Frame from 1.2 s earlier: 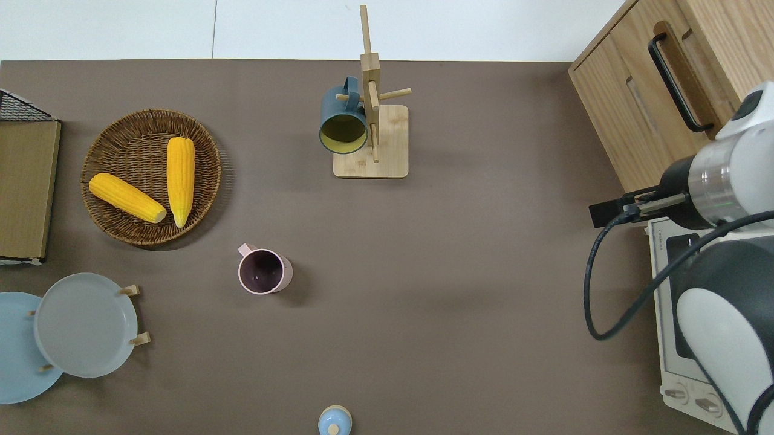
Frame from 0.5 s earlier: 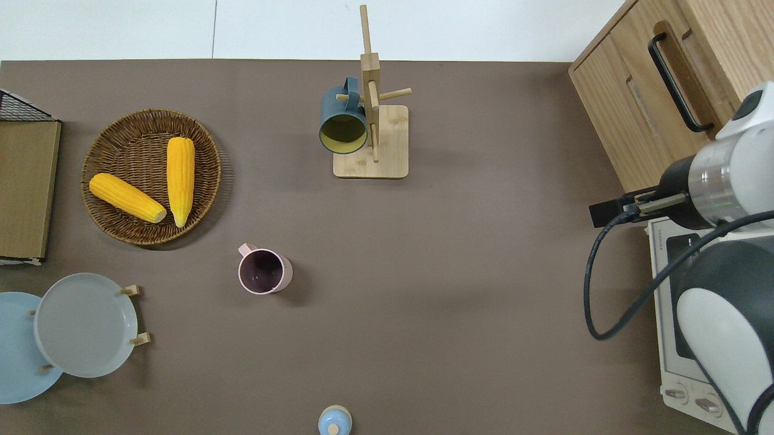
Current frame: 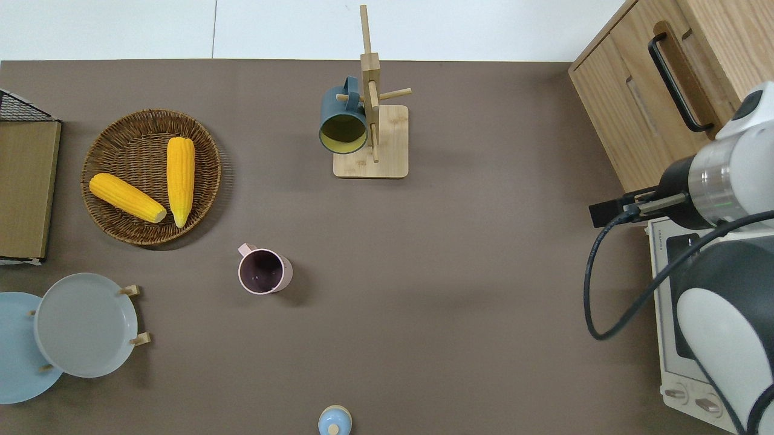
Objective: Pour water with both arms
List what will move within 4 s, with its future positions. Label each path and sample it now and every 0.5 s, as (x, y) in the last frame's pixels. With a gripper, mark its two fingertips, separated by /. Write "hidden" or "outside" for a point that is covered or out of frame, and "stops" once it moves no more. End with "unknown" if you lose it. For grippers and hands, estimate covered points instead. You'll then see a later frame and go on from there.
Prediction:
left gripper: outside outside outside outside outside outside outside (19, 195)/(19, 199) (99, 197)/(99, 203)

